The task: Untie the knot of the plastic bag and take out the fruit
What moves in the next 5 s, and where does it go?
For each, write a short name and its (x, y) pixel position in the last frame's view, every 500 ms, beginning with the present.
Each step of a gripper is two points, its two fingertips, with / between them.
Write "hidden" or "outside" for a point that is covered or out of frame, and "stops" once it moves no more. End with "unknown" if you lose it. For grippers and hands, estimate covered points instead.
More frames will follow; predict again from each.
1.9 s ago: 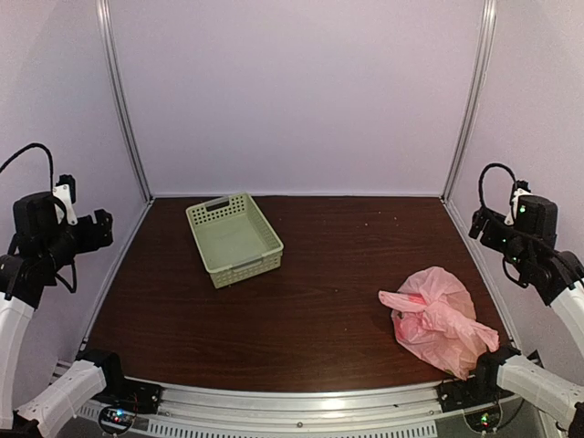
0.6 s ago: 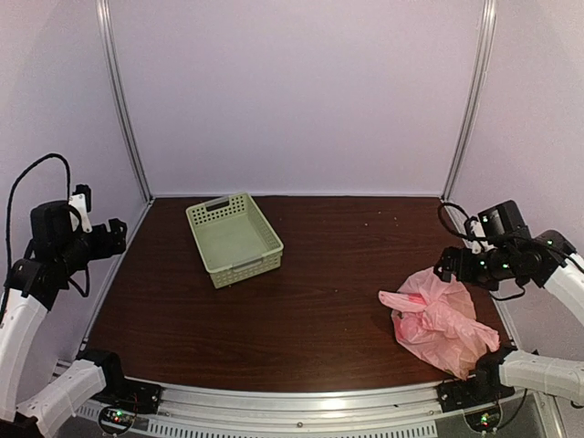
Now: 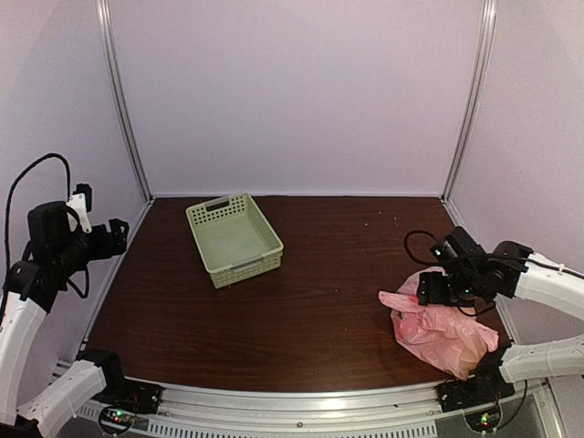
pink plastic bag: (438, 321) (431, 313) (420, 294) (393, 290) (345, 310) (314, 331) (306, 337) stops
robot's left gripper: (95, 231)/(128, 226) (96, 231)/(129, 226) (99, 231)/(131, 227) (112, 230)/(142, 231) (116, 228)/(146, 231) (117, 229)/(146, 232) (119, 230)/(148, 233) (155, 241)/(178, 245) (202, 270)/(227, 277) (243, 303)/(271, 310) (260, 301)/(285, 306)
robot's right gripper: (418, 293)/(448, 295) (422, 297)/(430, 298) (426, 268)/(426, 268) (388, 261)/(388, 261) (330, 285)/(330, 285) (285, 314)/(285, 314) (271, 309)/(292, 284) (308, 273)/(340, 256) (315, 294)/(349, 280) (316, 304)/(350, 292) (317, 305)/(351, 293)

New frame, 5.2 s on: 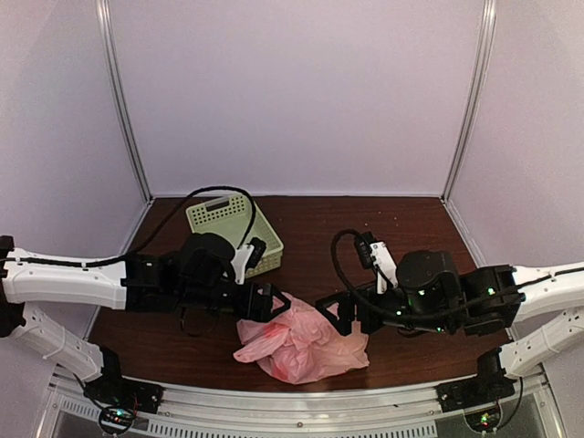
robot's left gripper: (263, 299)/(289, 304) (269, 304)/(289, 307) (278, 303)/(284, 304) (282, 304)/(282, 304) (282, 304)/(282, 304) (281, 305)/(281, 305) (280, 305)/(280, 305) (280, 302)/(280, 302) (275, 306)/(275, 306) (273, 306)/(273, 306) (279, 307)/(279, 307)
robot's right gripper: (317, 306)/(351, 294) (317, 308)/(352, 296) (322, 317)/(352, 303) (322, 325)/(357, 311) (304, 327)/(339, 311) (281, 345)/(320, 324) (294, 334)/(318, 324) (313, 324)/(313, 324) (322, 326)/(322, 326) (317, 333)/(326, 329) (298, 312)/(328, 302)

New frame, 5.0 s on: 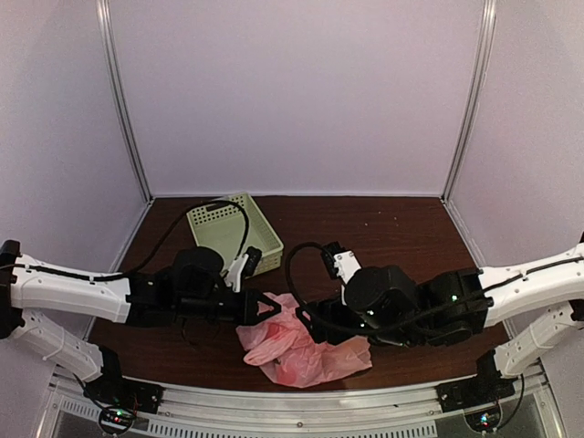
robot's left gripper: (279, 308)/(279, 308) (281, 307)/(281, 307) (281, 307)/(281, 307) (281, 308)/(281, 308) (280, 307)/(280, 307) (276, 298)/(276, 298) (268, 310)/(268, 310) (255, 269)/(269, 273) (276, 294)/(292, 306) (283, 308)/(302, 327) (288, 311)/(300, 323)
robot's right gripper: (297, 311)/(327, 301) (295, 311)/(323, 302) (300, 317)/(318, 311) (303, 321)/(313, 318) (308, 318)/(308, 318) (317, 304)/(317, 304) (327, 319)/(327, 319) stops

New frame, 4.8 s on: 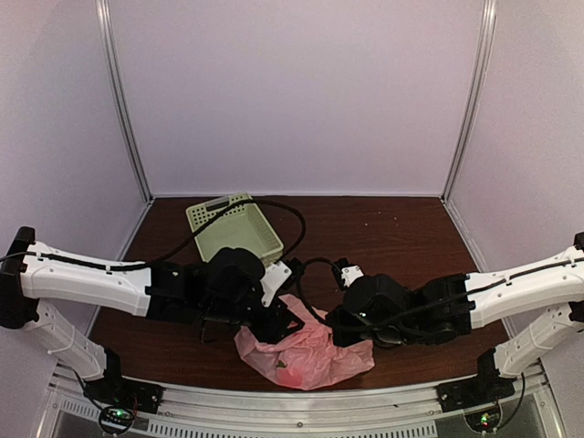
pink plastic bag: (304, 343) (305, 342) (307, 340) (311, 330) (309, 340) (309, 340) (309, 340) (309, 340) (309, 340) (310, 339) (313, 330)
robot's left gripper: (286, 308)/(302, 325) (295, 319)/(298, 323) (299, 315)/(299, 315) (292, 293)/(292, 293) (284, 303)/(284, 303) (285, 303)/(285, 303) (285, 303)/(285, 303) (285, 304)/(285, 304) (285, 304)/(285, 304) (285, 304)/(285, 304) (280, 299)/(280, 299)
robot's right gripper: (328, 318)/(328, 318) (329, 317)/(329, 317) (331, 312)/(331, 312) (346, 287)/(346, 287) (352, 303)/(352, 303) (341, 303)/(359, 298) (338, 291)/(359, 285) (326, 298)/(345, 291) (327, 299)/(343, 292) (333, 301)/(340, 298) (350, 281)/(350, 281)

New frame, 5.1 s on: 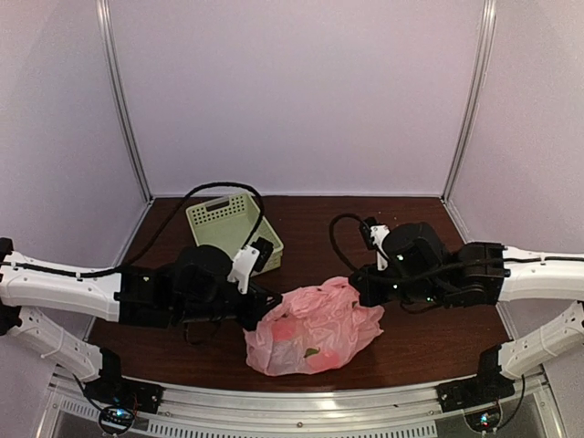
pink plastic bag: (313, 328) (312, 333) (311, 330) (311, 330) (311, 330) (311, 330) (313, 329) (319, 312) stops
robot's left gripper: (280, 297)/(280, 297) (269, 305)/(269, 305) (274, 270)/(291, 279) (296, 286)/(314, 297) (298, 282)/(312, 289) (304, 280)/(311, 283) (312, 286)/(312, 286) (288, 258)/(288, 258) (277, 273)/(277, 273) stops
robot's right gripper: (352, 279)/(352, 279) (368, 294)/(368, 294) (369, 292)/(369, 292) (369, 292)/(369, 292) (369, 291)/(369, 291) (369, 291)/(369, 291) (370, 290)/(370, 290) (393, 277)/(393, 277) (403, 290)/(403, 290) (386, 258)/(411, 259) (347, 261)/(374, 256)

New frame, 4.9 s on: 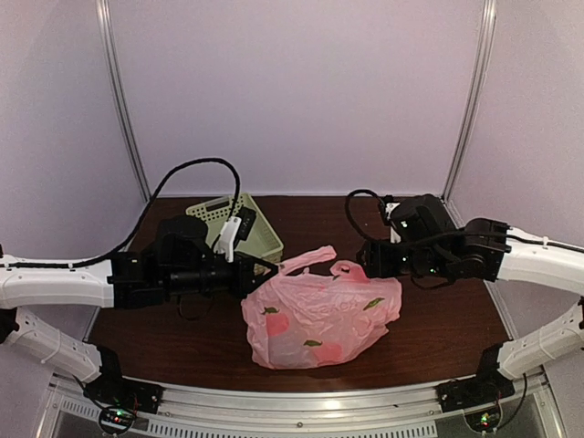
pink plastic bag: (319, 312) (319, 314) (318, 311) (311, 293) (306, 297) (306, 280) (318, 261) (343, 292) (342, 297) stops
robot's left gripper: (276, 268)/(276, 268) (277, 270)/(277, 270) (275, 269)/(275, 269) (274, 216)/(274, 216) (256, 261)/(256, 261) (256, 260)/(256, 260) (239, 198)/(241, 198) (231, 253)/(250, 262) (292, 232)/(312, 266) (317, 258)/(330, 309) (324, 281)/(331, 335)
robot's right gripper: (358, 257)/(385, 254) (333, 271)/(361, 263) (359, 266)/(359, 266) (388, 187)/(393, 188) (353, 250)/(383, 252) (340, 257)/(351, 258) (377, 163)/(377, 163) (365, 256)/(365, 256) (345, 271)/(345, 271) (341, 268)/(341, 268) (341, 267)/(341, 267)

